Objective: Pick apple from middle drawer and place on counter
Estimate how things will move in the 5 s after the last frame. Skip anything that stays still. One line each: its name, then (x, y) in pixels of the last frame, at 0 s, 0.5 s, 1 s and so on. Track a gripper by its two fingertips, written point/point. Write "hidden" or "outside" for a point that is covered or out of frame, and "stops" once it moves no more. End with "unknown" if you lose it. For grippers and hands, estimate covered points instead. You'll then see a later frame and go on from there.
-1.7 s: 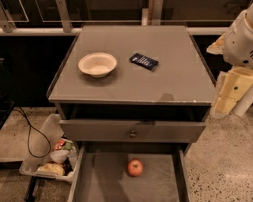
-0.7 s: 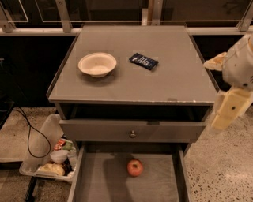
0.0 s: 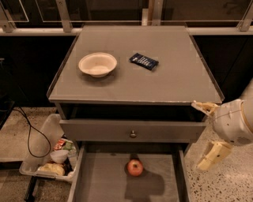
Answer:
robot gripper: (192, 104)/(199, 168) (188, 110)/(192, 172) (178, 120)/(178, 179) (168, 131)/(164, 185) (163, 138)/(157, 187) (157, 145)/(151, 193) (153, 151)/(146, 197) (151, 153)/(142, 196) (148, 149)/(137, 188) (146, 150)/(135, 188) (145, 151)/(132, 187)

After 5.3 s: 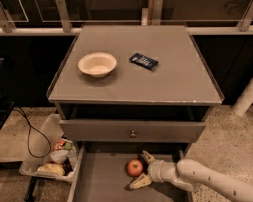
red apple: (135, 168) (133, 169) (131, 171) (131, 172) (134, 171) (137, 170) (142, 167) (148, 157) (157, 139) (164, 126) (166, 126)
robot gripper: (144, 151)/(131, 187) (139, 156)/(129, 184) (135, 160)/(126, 182) (133, 162)/(126, 180) (136, 161)/(129, 180) (139, 160)/(132, 180) (142, 156)/(136, 177) (148, 145)/(143, 167) (157, 126)/(151, 149) (164, 113)/(158, 136) (167, 113)/(161, 137)

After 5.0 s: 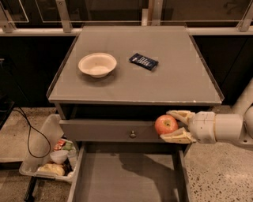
red apple: (166, 126) (178, 113) (198, 89) (200, 84) (198, 75) (192, 61) (186, 55) (178, 62) (172, 69) (169, 72) (167, 73)
robot gripper: (167, 113)/(161, 137) (179, 98)/(172, 126) (198, 71)/(191, 104) (201, 66)/(192, 99) (199, 58)/(189, 90) (195, 46)/(182, 73) (190, 42)/(177, 64) (183, 51)/(169, 70) (176, 58)/(163, 76) (173, 61)/(160, 79) (171, 62)/(159, 79)

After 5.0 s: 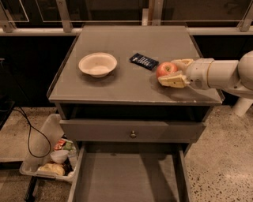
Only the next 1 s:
robot gripper: (171, 62)/(159, 79) (174, 60)/(158, 82) (183, 55)/(157, 92)

